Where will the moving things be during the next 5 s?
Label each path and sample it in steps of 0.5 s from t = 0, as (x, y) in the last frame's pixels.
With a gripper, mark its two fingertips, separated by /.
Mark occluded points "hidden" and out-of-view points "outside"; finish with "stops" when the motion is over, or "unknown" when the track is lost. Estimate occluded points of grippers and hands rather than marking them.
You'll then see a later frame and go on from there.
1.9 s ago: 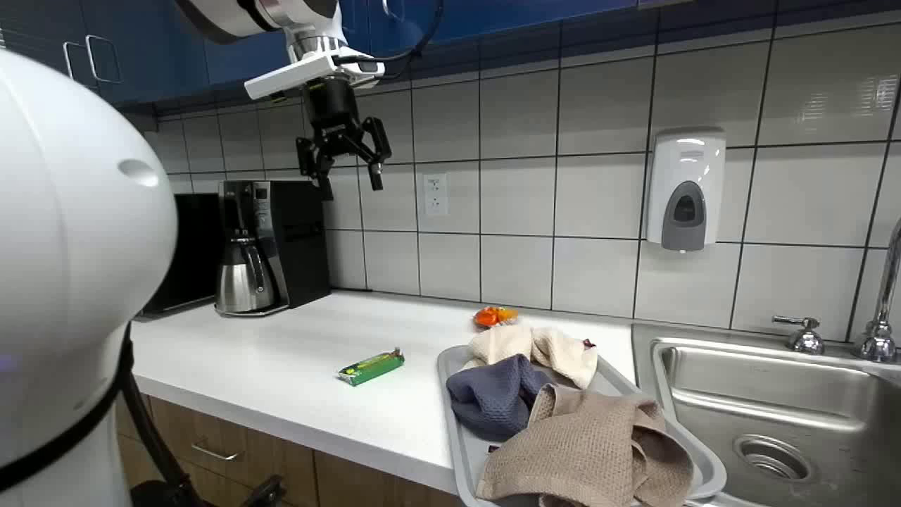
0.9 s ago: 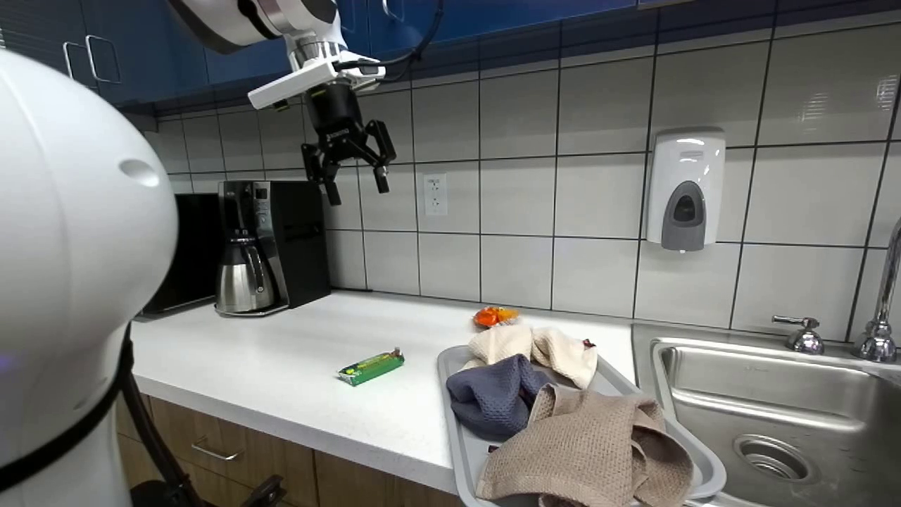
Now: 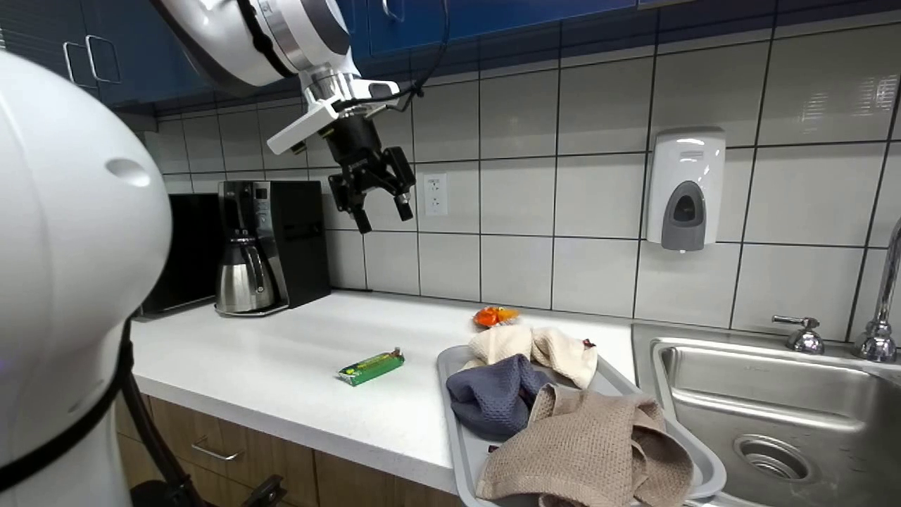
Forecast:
gripper: (408, 219)/(368, 232) (438, 231)/(397, 242) (466, 245)/(425, 252) (480, 271)/(441, 271) (485, 282)/(448, 278) (498, 291)/(462, 285) (516, 308)/(479, 301) (526, 321)/(488, 314) (532, 336)/(494, 327) (537, 348)/(499, 338) (530, 359)/(503, 351)

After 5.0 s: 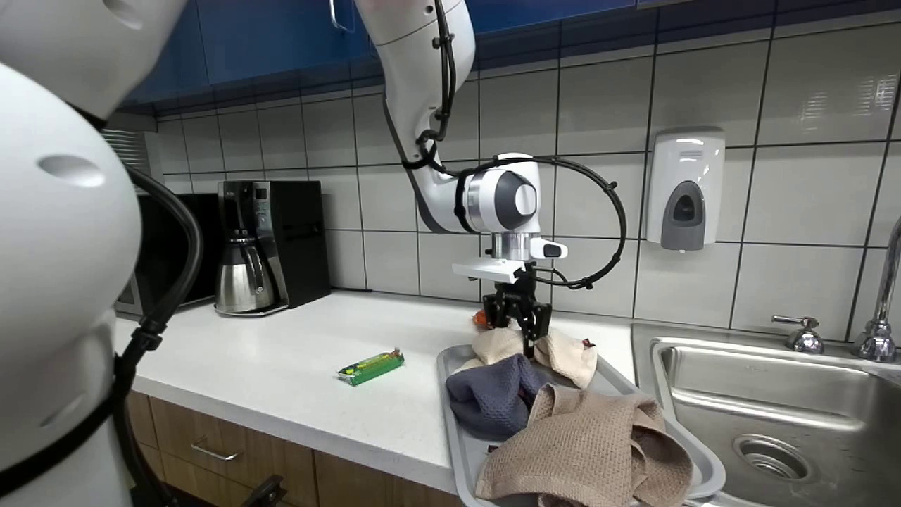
cream towel: (532, 355) (532, 353) (529, 348) (503, 327) (475, 309) (437, 299) (398, 290) (379, 290) (365, 291) (360, 299) (361, 309)
gripper: (530, 359)/(503, 351) (519, 354)/(515, 353) (516, 340)/(514, 339) (497, 310)/(495, 310) (465, 284)/(463, 284) (430, 272)/(428, 272) (398, 264)/(396, 264) (378, 266)/(376, 266) (362, 267)/(360, 267) (356, 279)/(354, 279) (359, 290)/(352, 289)

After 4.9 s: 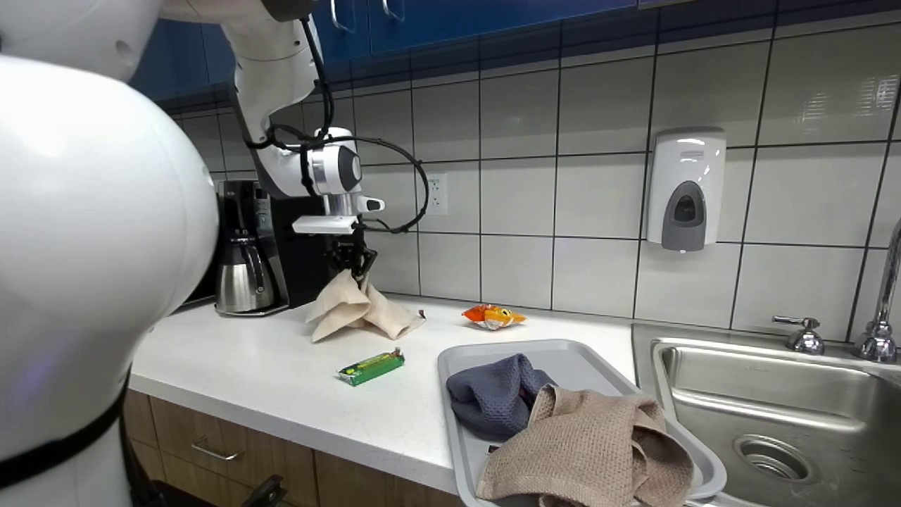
gripper: (357, 289)/(353, 289) (371, 284)/(348, 283) (393, 278)/(361, 277) (418, 277)/(386, 276) (440, 281)/(407, 279) (459, 293)/(423, 290) (482, 310)/(443, 306) (496, 321)/(453, 316) (493, 335)/(448, 327) (500, 352)/(456, 339) (506, 363)/(465, 347)

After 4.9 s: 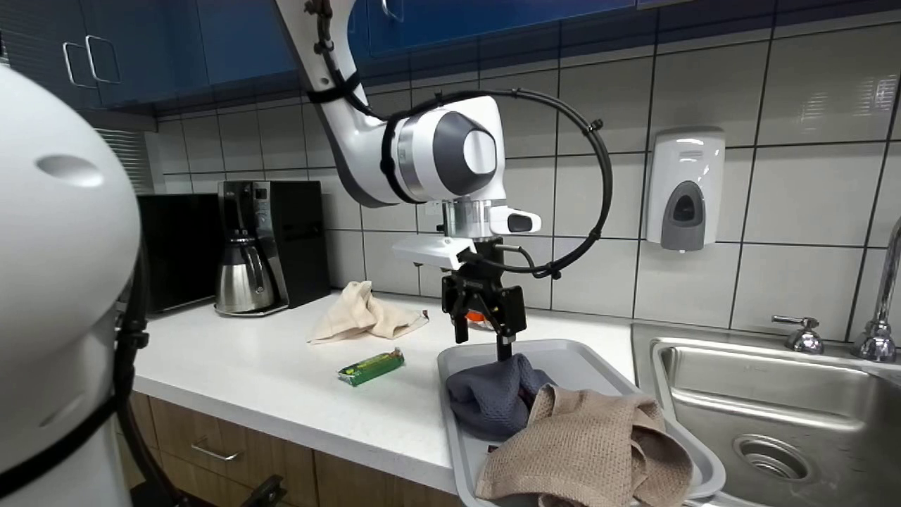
dark blue towel: (500, 396) (500, 397) (500, 399) (500, 401) (502, 393) (503, 372) (505, 351) (510, 329) (526, 317) (546, 316) (563, 316)
gripper: (505, 359)/(463, 344) (512, 380)/(471, 363) (518, 405)/(477, 385) (515, 410)/(484, 395) (501, 399)/(494, 397) (496, 378)/(492, 376) (498, 339)/(494, 338) (506, 307)/(502, 306) (521, 297)/(517, 296) (545, 299)/(541, 299) (562, 299)/(558, 298)

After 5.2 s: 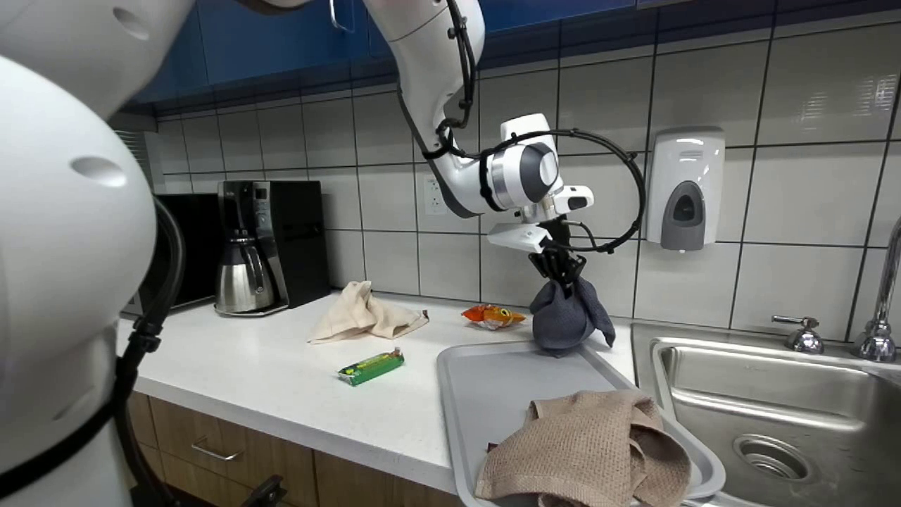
gripper: (567, 297)/(563, 297) (576, 294)/(572, 293) (580, 286)/(577, 285) (580, 291)/(576, 290) (580, 302)/(576, 301) (580, 309)/(577, 308) (585, 316)/(574, 314) (595, 313)/(566, 306) (600, 300)/(567, 293) (599, 295)/(565, 289) (594, 294)/(559, 288)

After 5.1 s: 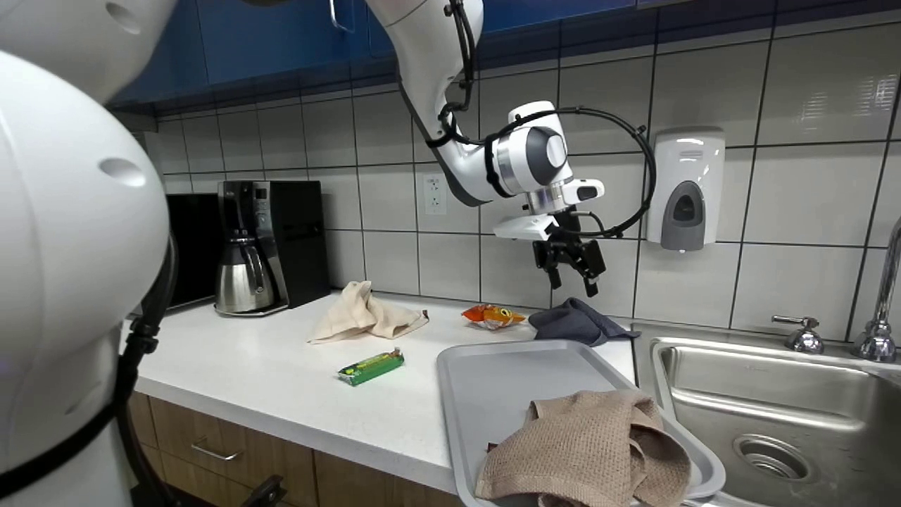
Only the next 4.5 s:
gripper: (594, 295)/(558, 289) (589, 298)/(552, 292) (577, 308)/(539, 301) (580, 327)/(540, 317) (612, 364)/(565, 347) (644, 394)/(587, 372) (641, 420)/(585, 390) (638, 436)/(583, 404) (634, 449)/(584, 418) (622, 439)/(603, 428)

